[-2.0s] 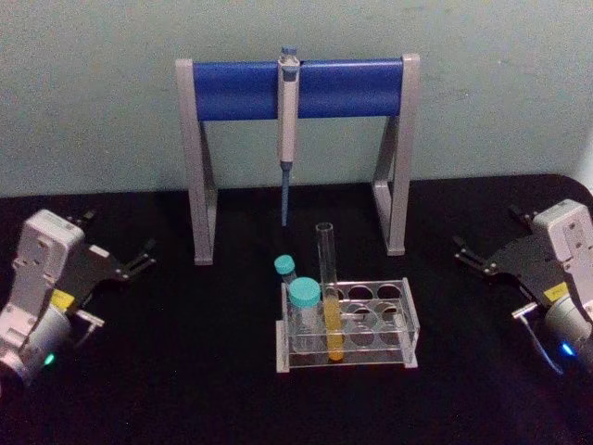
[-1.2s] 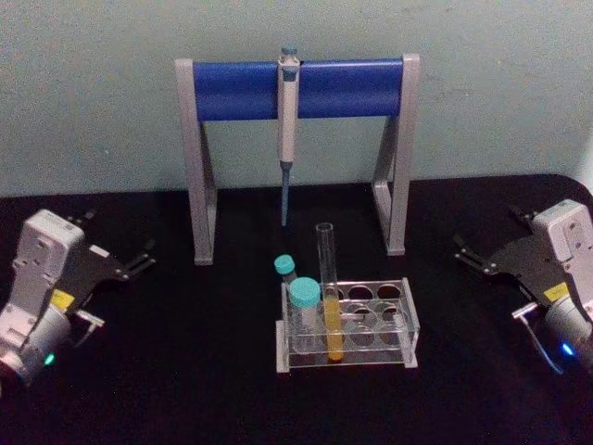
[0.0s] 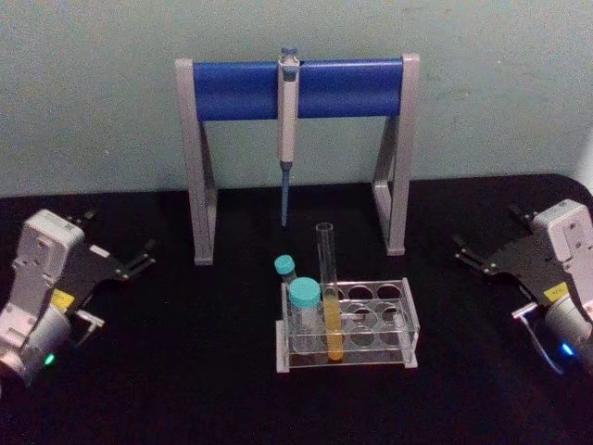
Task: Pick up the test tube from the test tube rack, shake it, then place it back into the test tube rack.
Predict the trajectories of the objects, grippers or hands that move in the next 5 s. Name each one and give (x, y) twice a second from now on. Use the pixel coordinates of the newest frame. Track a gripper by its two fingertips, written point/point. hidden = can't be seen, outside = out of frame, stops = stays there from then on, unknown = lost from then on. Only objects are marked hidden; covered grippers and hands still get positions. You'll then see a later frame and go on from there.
robot's right gripper: (460, 238)/(513, 208) (459, 241)/(512, 211) (441, 269)/(494, 236) (395, 302)/(442, 265) (348, 301)/(390, 262) (325, 279)/(364, 242) (315, 274)/(352, 237) (304, 277)/(340, 240) (303, 276)/(339, 240) (305, 273)/(337, 241) (315, 264)/(329, 250)

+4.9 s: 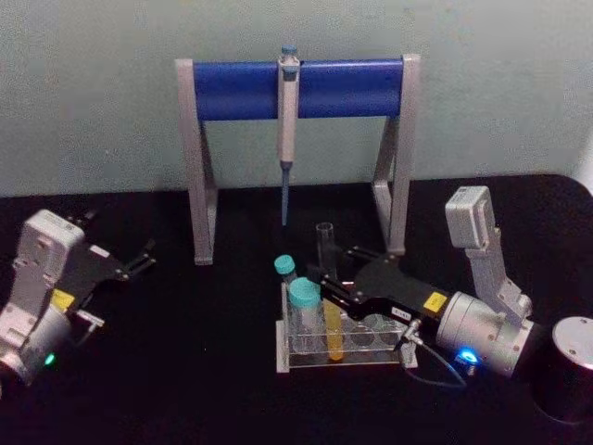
glass test tube with orange liquid: (330, 292) (329, 291) (329, 289) (329, 287) (334, 270) (347, 238) (376, 212) (384, 213) (383, 249) (341, 237) (361, 212)
robot's right gripper: (312, 266)/(331, 247) (319, 262)/(327, 253) (319, 262)/(327, 253) (321, 259)/(330, 250) (328, 243)/(337, 233) (344, 209)/(355, 200) (373, 183)/(385, 177) (381, 185)/(393, 178) (380, 218)/(392, 210) (340, 209)/(351, 201) (360, 184)/(372, 177)

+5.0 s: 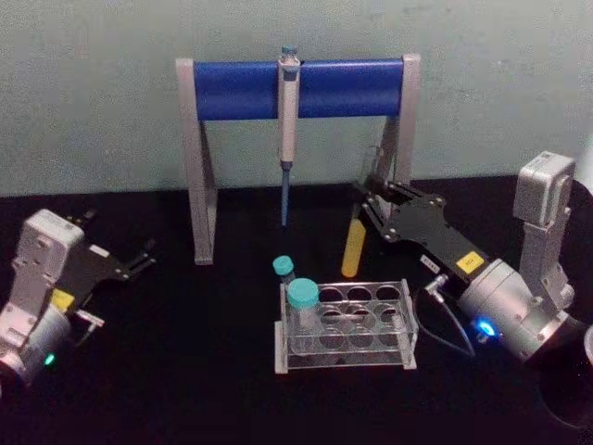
glass test tube with orange liquid: (361, 212) (377, 232) (384, 245) (356, 226) (368, 213) (394, 228) (362, 248) (364, 220) (373, 208) (376, 207) (367, 226)
robot's right gripper: (360, 184)/(372, 177) (387, 183)/(399, 176) (376, 221)/(388, 213) (346, 201)/(358, 194) (368, 181)/(380, 174) (396, 193)/(409, 185) (354, 227)/(366, 218) (363, 184)/(375, 177) (376, 177)/(388, 171) (376, 177)/(388, 171) (367, 193)/(379, 186)

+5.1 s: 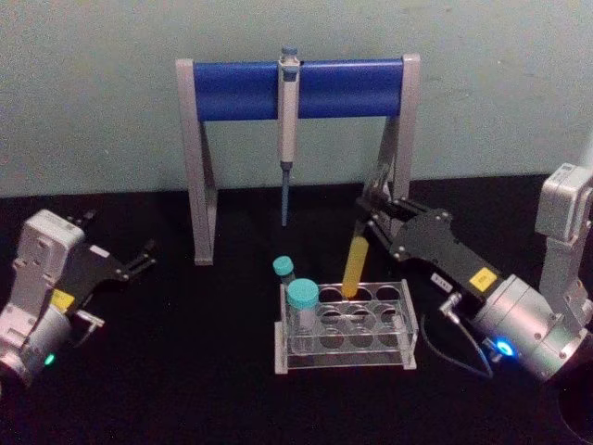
glass test tube with orange liquid: (364, 231) (349, 256) (345, 263) (340, 269) (336, 279) (335, 288) (335, 293) (335, 299) (329, 293) stops
robot's right gripper: (362, 201)/(373, 193) (346, 227)/(357, 218) (341, 237)/(351, 227) (335, 240)/(345, 231) (330, 253)/(340, 243) (329, 266)/(339, 256) (328, 272)/(339, 263) (329, 272)/(339, 263) (318, 278)/(346, 254) (311, 286)/(355, 249) (312, 274)/(357, 236)

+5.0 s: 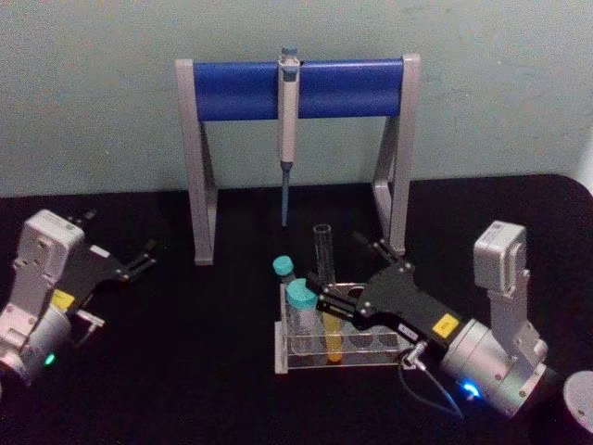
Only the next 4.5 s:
robot's right gripper: (312, 274)/(357, 236) (374, 208)/(432, 175) (446, 233)/(509, 218) (436, 285)/(492, 271) (432, 293)/(488, 279) stops

